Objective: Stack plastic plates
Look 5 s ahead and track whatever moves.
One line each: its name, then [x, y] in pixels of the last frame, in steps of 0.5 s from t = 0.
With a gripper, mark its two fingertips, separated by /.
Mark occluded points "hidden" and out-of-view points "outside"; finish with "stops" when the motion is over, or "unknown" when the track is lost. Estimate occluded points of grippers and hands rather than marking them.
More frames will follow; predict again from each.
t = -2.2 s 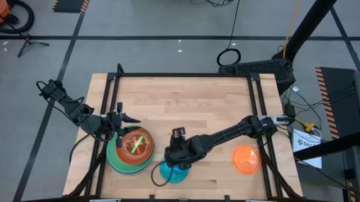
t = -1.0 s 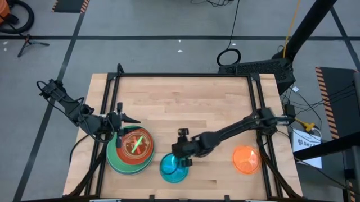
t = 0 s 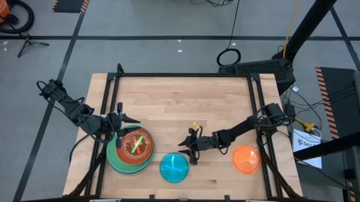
translucent blue plate: [174, 168] [174, 168] [174, 168] [174, 168] [173, 169] [172, 170] [163, 162] [152, 151] [144, 145] [141, 145] [138, 145]
robot's right gripper: [178, 150]/[178, 145] [173, 154]/[173, 149] [174, 156]/[174, 151] [174, 156]/[174, 152] [173, 153]/[173, 153] [172, 155]/[172, 155] [164, 150]/[164, 150] [154, 135]/[154, 135] [144, 128]/[144, 128] [141, 127]/[141, 126] [141, 128]/[142, 125]

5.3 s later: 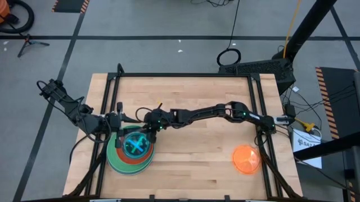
translucent orange plate: [246, 159] [246, 159] [246, 159] [246, 159] [246, 159] [246, 159] [246, 159] [243, 154] [224, 142] [200, 133] [175, 136]
robot's right gripper: [141, 132]/[142, 128] [153, 147]/[154, 143] [178, 146]/[179, 142] [211, 148]/[213, 144] [228, 157]/[232, 155] [230, 159]/[234, 158] [231, 159]/[234, 158] [230, 160]/[230, 159] [219, 150]/[219, 150] [199, 141]/[199, 141] [172, 147]/[172, 146]

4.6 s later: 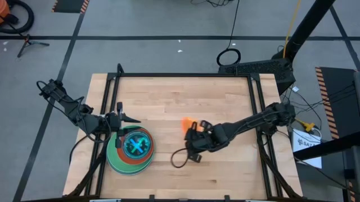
translucent orange plate: [195, 131] [170, 137] [146, 143] [137, 144] stops
robot's left gripper: [141, 122]/[141, 127] [141, 122]/[141, 127] [141, 122]/[141, 127] [141, 122]/[141, 127] [141, 122]/[141, 127] [141, 122]/[141, 127] [141, 122]/[141, 127] [141, 123]/[141, 128] [143, 122]/[143, 127] [148, 113]/[149, 117] [141, 97]/[143, 101]
robot's right gripper: [194, 141]/[194, 141] [170, 149]/[170, 149] [156, 153]/[156, 153] [152, 149]/[152, 149] [152, 146]/[151, 145] [151, 141]/[147, 138] [165, 139]/[163, 136] [183, 133]/[181, 130] [193, 129]/[193, 125] [217, 119]/[217, 115] [229, 117]/[230, 113]

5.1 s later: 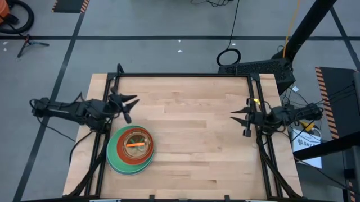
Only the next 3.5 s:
robot's left gripper: [138, 96]/[140, 100] [131, 95]/[133, 98] [138, 103]/[140, 106] stops

